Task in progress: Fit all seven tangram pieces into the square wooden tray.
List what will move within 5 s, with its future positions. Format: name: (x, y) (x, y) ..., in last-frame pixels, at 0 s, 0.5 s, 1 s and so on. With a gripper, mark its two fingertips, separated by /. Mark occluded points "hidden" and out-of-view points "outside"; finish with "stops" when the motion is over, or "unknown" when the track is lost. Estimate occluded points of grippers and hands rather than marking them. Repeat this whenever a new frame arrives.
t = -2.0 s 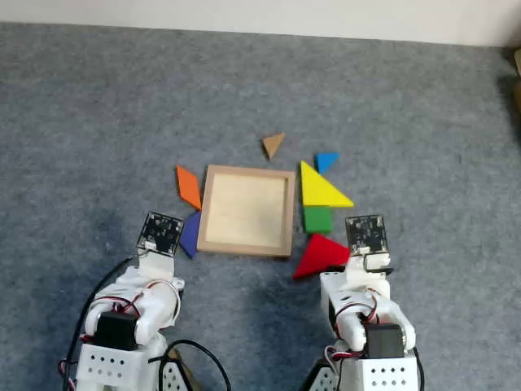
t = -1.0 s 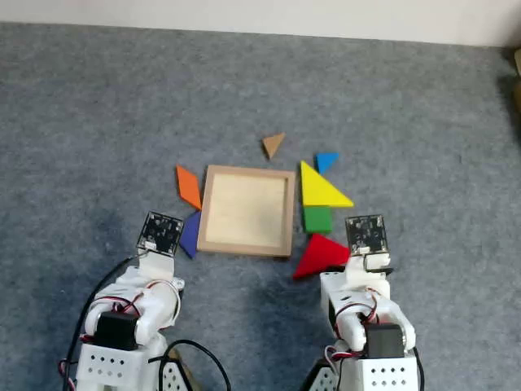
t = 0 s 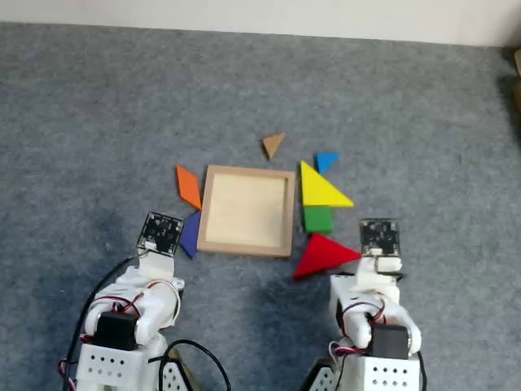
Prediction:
large yellow triangle: (321, 190) (321, 190) (321, 190) hidden (321, 190) (321, 190) (321, 190) (322, 186) (291, 193) (267, 201) (265, 206)
right gripper: (360, 286)/(368, 286) (374, 275)/(383, 278) (352, 222)/(360, 223) (318, 191)/(334, 184) (311, 198)/(335, 182) (311, 201)/(335, 184) (313, 202)/(331, 186) (315, 198)/(332, 182) (280, 200)/(301, 187) (253, 202)/(278, 196) (249, 202)/(276, 202)

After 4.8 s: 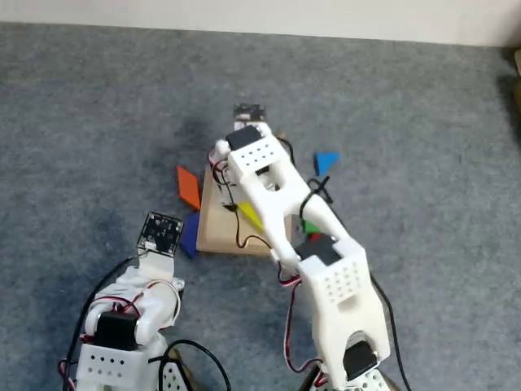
large yellow triangle: (262, 206) (269, 205) (270, 207) (272, 210) stops
large red triangle: (322, 256) (322, 256) (322, 256) (322, 256) (322, 256) (322, 256) (323, 249) (329, 227) stops
green square: (317, 219) (317, 219) (317, 219) (317, 219) hidden hidden (318, 213) (316, 195) (315, 192) hidden hidden
right gripper: (247, 204)/(274, 202) (253, 200)/(280, 201) (254, 203)/(282, 200) (254, 200)/(283, 194) (288, 215)/(319, 213) (326, 240)/(356, 243) (337, 253)/(364, 259) (346, 215)/(372, 218) (333, 195)/(361, 195) (313, 203)/(341, 200) (308, 216)/(336, 212)

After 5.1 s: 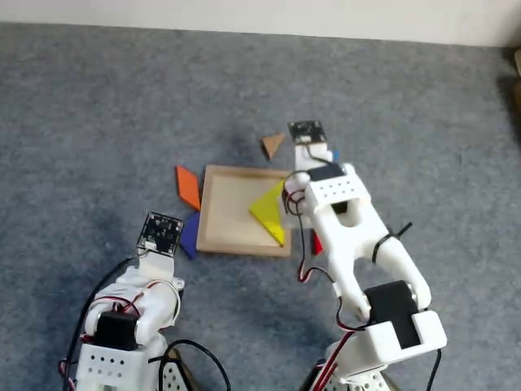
large red triangle: (330, 223) (345, 227) (349, 226) (347, 225) (345, 221) (344, 219) (344, 219) (346, 219) (351, 220) stops
right gripper: (308, 218)/(336, 214) (334, 237)/(361, 234) (354, 226)/(383, 223) (327, 220)/(361, 222) (325, 215)/(362, 218) (324, 212)/(362, 215) (327, 211)/(364, 214) (328, 207)/(365, 207) (327, 201)/(366, 197) (326, 210)/(366, 211) (330, 211)/(367, 216)

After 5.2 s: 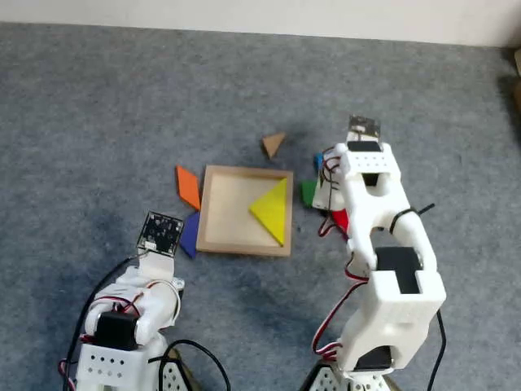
large red triangle: (350, 218) (350, 218) (352, 218) (322, 202) (292, 186) (261, 167) (246, 152) (248, 163) (249, 179) (243, 180) (243, 181)
right gripper: (333, 208)/(368, 214) (333, 209)/(366, 216) (336, 209)/(364, 216) (313, 203)/(337, 198) (290, 198)/(310, 181) (260, 179)/(277, 160) (242, 164)/(261, 145) (242, 172)/(263, 156) (243, 188)/(263, 173) (238, 191)/(258, 174) (234, 182)/(260, 166)

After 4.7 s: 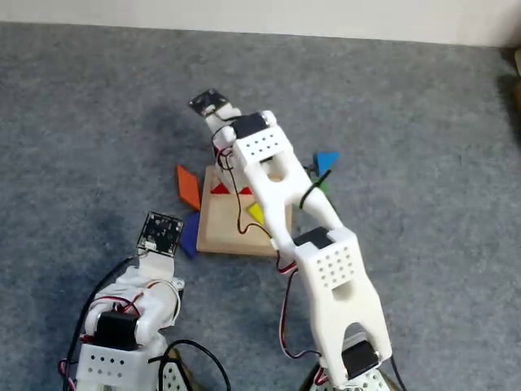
large red triangle: (242, 180) (243, 182) (245, 185) (245, 185) (245, 185) (247, 188) stops
green square: (315, 192) (315, 192) (315, 192) (315, 192) (315, 192) (315, 192) (315, 192) (314, 192) (312, 187) (309, 180) (268, 209)
right gripper: (238, 191)/(258, 173) (232, 177)/(262, 160) (253, 160)/(280, 151) (263, 167)/(289, 156) (254, 164)/(280, 152) (262, 167)/(288, 156) (291, 166)/(318, 158) (304, 180)/(333, 175) (299, 187)/(329, 183) (296, 182)/(324, 177) (256, 213)/(281, 204)

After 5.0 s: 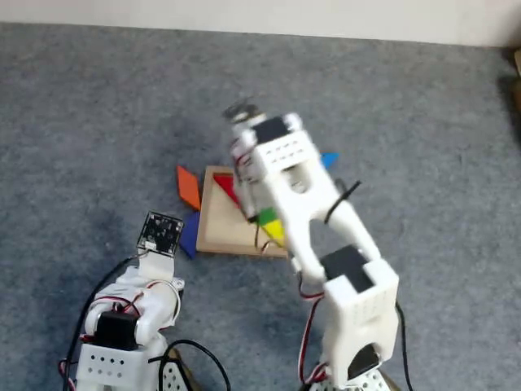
green square: (268, 209) (249, 217) (241, 220) (240, 222) (240, 226) stops
small light blue triangle: (325, 160) (325, 160) (325, 160) (325, 160) (325, 160) hidden hidden (324, 161) (320, 160) (314, 157) (308, 155)
right gripper: (256, 213)/(281, 204) (238, 224)/(261, 210) (230, 228)/(253, 212) (229, 231)/(253, 213) (236, 228)/(263, 211) (274, 194)/(301, 188) (313, 160)/(340, 166) (314, 158)/(340, 164) (318, 154)/(340, 160) (323, 149)/(340, 154) (328, 145)/(340, 149)

